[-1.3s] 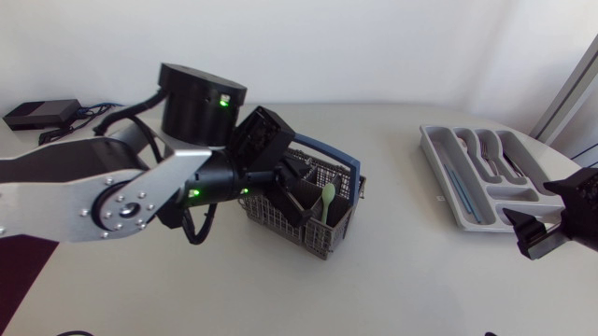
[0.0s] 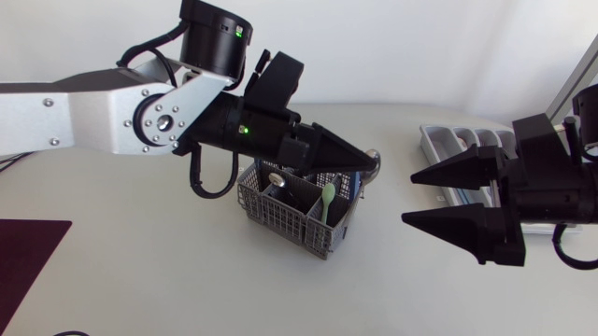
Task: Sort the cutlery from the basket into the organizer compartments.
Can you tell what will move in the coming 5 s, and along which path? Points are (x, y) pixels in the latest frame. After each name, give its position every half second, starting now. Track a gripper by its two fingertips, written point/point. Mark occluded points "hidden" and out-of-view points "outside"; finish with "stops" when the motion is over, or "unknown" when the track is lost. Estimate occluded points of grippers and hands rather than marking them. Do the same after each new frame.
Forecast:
large metal spoon: (362, 189) (369, 193) (376, 196) (384, 199) (411, 195) (490, 175) (529, 185) (534, 198) (536, 212) (534, 222) (534, 222)
robot's left gripper: (374, 176)/(374, 176) (391, 184)/(391, 184) (394, 186)/(394, 186) (395, 185)/(396, 185) (372, 163)/(391, 169) (306, 143)/(333, 159) (272, 141)/(300, 164) (250, 136)/(278, 157) (248, 141)/(276, 162) (221, 138)/(249, 157) (201, 163)/(225, 178)
robot's right gripper: (399, 220)/(409, 180) (369, 225)/(375, 186) (364, 220)/(365, 200) (365, 210)/(365, 208) (383, 203)/(383, 203) (479, 183)/(479, 183) (521, 191)/(521, 191) (533, 209)/(533, 209) (536, 216)/(541, 211) (531, 220)/(557, 196) (444, 208)/(470, 180)

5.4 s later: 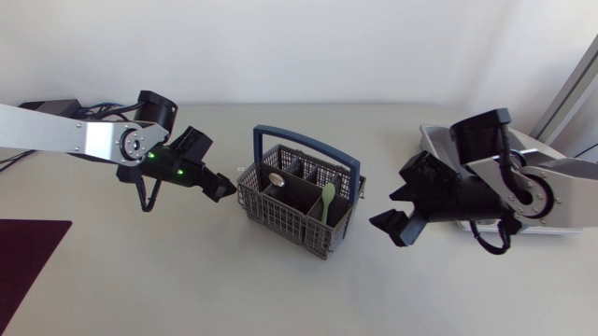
green plastic spoon: (327, 203) (327, 198) (327, 193) (327, 190) stops
robot's left gripper: (216, 183)/(237, 197) (223, 184)/(242, 200) (222, 194)/(241, 213) (194, 165)/(217, 186) (216, 182)/(236, 197) (244, 196)/(269, 197) (252, 188)/(276, 187) (264, 191)/(284, 190) (269, 189)/(288, 189) (272, 189)/(286, 189) (277, 190)/(288, 190)
robot's right gripper: (370, 224)/(392, 199) (352, 198)/(376, 180) (351, 184)/(375, 167) (375, 168)/(406, 145) (351, 181)/(384, 153) (353, 195)/(385, 167) (358, 199)/(390, 171) (361, 201)/(394, 173) (363, 204)/(395, 177) stops

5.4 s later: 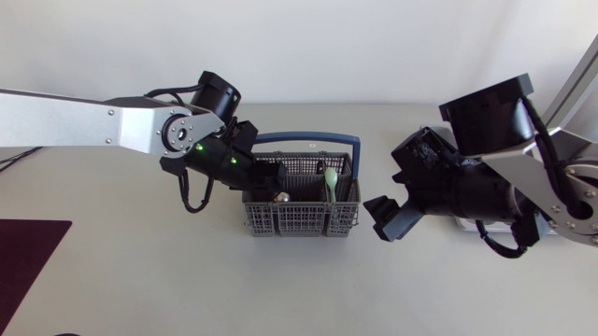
gray cutlery basket with blue handle: (302, 189) (302, 189) (302, 189) (302, 189) (302, 189) (302, 189) (302, 189) (304, 189) (309, 191) (313, 194) (315, 195)
green plastic spoon: (332, 191) (332, 191) (332, 191) (332, 191) (332, 191) (332, 191) (332, 191) (335, 192) (340, 196) (344, 198) (346, 199)
small metal spoon: (289, 201) (289, 201) (290, 201) (291, 202) (291, 202) (291, 203) hidden hidden hidden (299, 207) (302, 209)
robot's left gripper: (271, 196)/(281, 197) (272, 197)/(282, 200) (276, 198)/(286, 202) (281, 199)/(290, 205) (279, 192)/(287, 199) (278, 196)/(286, 203) (278, 200)/(285, 207) (280, 201)/(286, 208) (283, 206)/(286, 209) (289, 211)/(289, 212) (286, 213)/(286, 213)
robot's right gripper: (363, 209)/(395, 181) (364, 209)/(395, 181) (364, 209)/(395, 181) (364, 213)/(395, 185) (360, 218)/(390, 189) (358, 218)/(388, 189) (358, 219)/(387, 190) (358, 221)/(388, 192) (358, 221)/(387, 192) (359, 227)/(388, 197) (359, 229)/(387, 199)

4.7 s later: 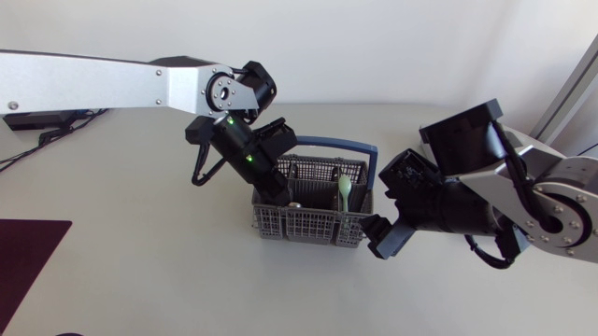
gray cutlery basket with blue handle: (314, 194) (316, 195) (318, 195) (320, 196) (321, 198) (321, 201) (320, 207) (320, 208) (319, 210) (319, 211) (306, 214)
green plastic spoon: (345, 199) (347, 200) (349, 200) (351, 200) (352, 202) (353, 204) (352, 212) (351, 212) (351, 213) (351, 214) (339, 217)
robot's left gripper: (287, 211)/(287, 211) (287, 212)/(290, 215) (299, 196)/(305, 202) (303, 193)/(312, 203) (299, 196)/(308, 207) (301, 208)/(310, 219) (298, 215)/(305, 224) (304, 223)/(305, 224) (301, 222)/(306, 231) (305, 227)/(306, 228) (295, 229)/(295, 229)
robot's right gripper: (359, 227)/(388, 197) (359, 226)/(388, 196) (364, 236)/(394, 204) (366, 239)/(395, 207) (366, 240)/(395, 208) stops

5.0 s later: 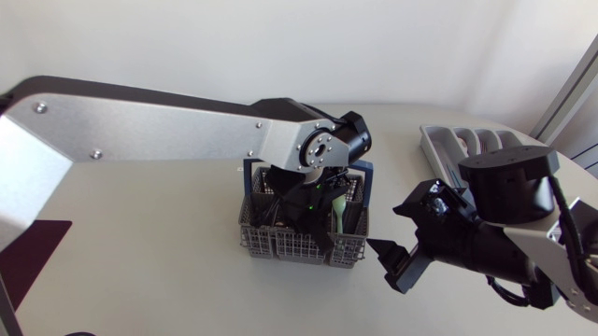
gray cutlery basket with blue handle: (306, 214) (303, 218) (278, 214) (283, 215) (284, 216) (275, 242) (275, 227) (286, 227) (286, 227) (285, 222) (285, 219)
green plastic spoon: (339, 217) (337, 223) hidden (318, 212) (317, 212) hidden (312, 201) (321, 201) (322, 204) (325, 202) (327, 200)
small metal spoon: hidden hidden hidden hidden (275, 234) (296, 247) (279, 241) hidden hidden (288, 237) (287, 237)
robot's left gripper: (295, 229)/(295, 229) (297, 235)/(297, 235) (297, 219)/(297, 219) (294, 223)/(294, 223) (305, 211)/(307, 214) (306, 196)/(311, 202) (290, 197)/(296, 204) (312, 213)/(320, 222) (315, 217)/(325, 231) (322, 207)/(335, 220) (331, 206)/(344, 215)
robot's right gripper: (366, 244)/(395, 212) (359, 247)/(388, 213) (360, 245)/(389, 212) (359, 242)/(388, 209) (358, 243)/(386, 211) (357, 242)/(386, 210) (358, 243)/(386, 211) (355, 244)/(382, 212) (331, 268)/(352, 228) (316, 283)/(333, 241) (312, 284)/(328, 244)

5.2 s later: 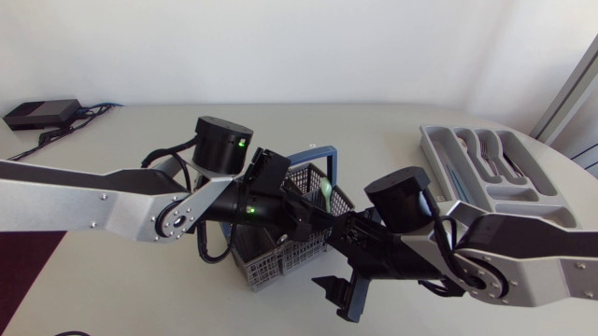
gray cutlery basket with blue handle: (285, 219) (285, 219) (284, 219) (282, 218) (293, 203) (295, 202) (298, 203) (306, 203) (311, 207) (321, 210) (331, 210)
green plastic spoon: (327, 200) (327, 200) (326, 200) (325, 201) (335, 191) (338, 191) (341, 192) (348, 195) (352, 197) (359, 198) (363, 196)
small metal spoon: (287, 237) hidden hidden (284, 237) (291, 220) (292, 218) (292, 218) hidden hidden hidden hidden
robot's left gripper: (325, 220)/(337, 229) (327, 223)/(341, 236) (281, 188)/(296, 203) (222, 242)/(232, 260) (224, 204)/(234, 217) (223, 193)/(233, 205) (226, 190)/(236, 202) (236, 196)/(245, 209) (240, 202)/(249, 214) (245, 200)/(254, 213) (269, 213)/(277, 229)
robot's right gripper: (312, 283)/(328, 243) (313, 282)/(328, 241) (334, 285)/(350, 242) (345, 251)/(366, 213) (334, 240)/(356, 203) (296, 201)/(322, 170) (280, 214)/(303, 186) (281, 226)/(302, 196) (286, 228)/(308, 199) (300, 224)/(323, 196) (320, 221)/(347, 195)

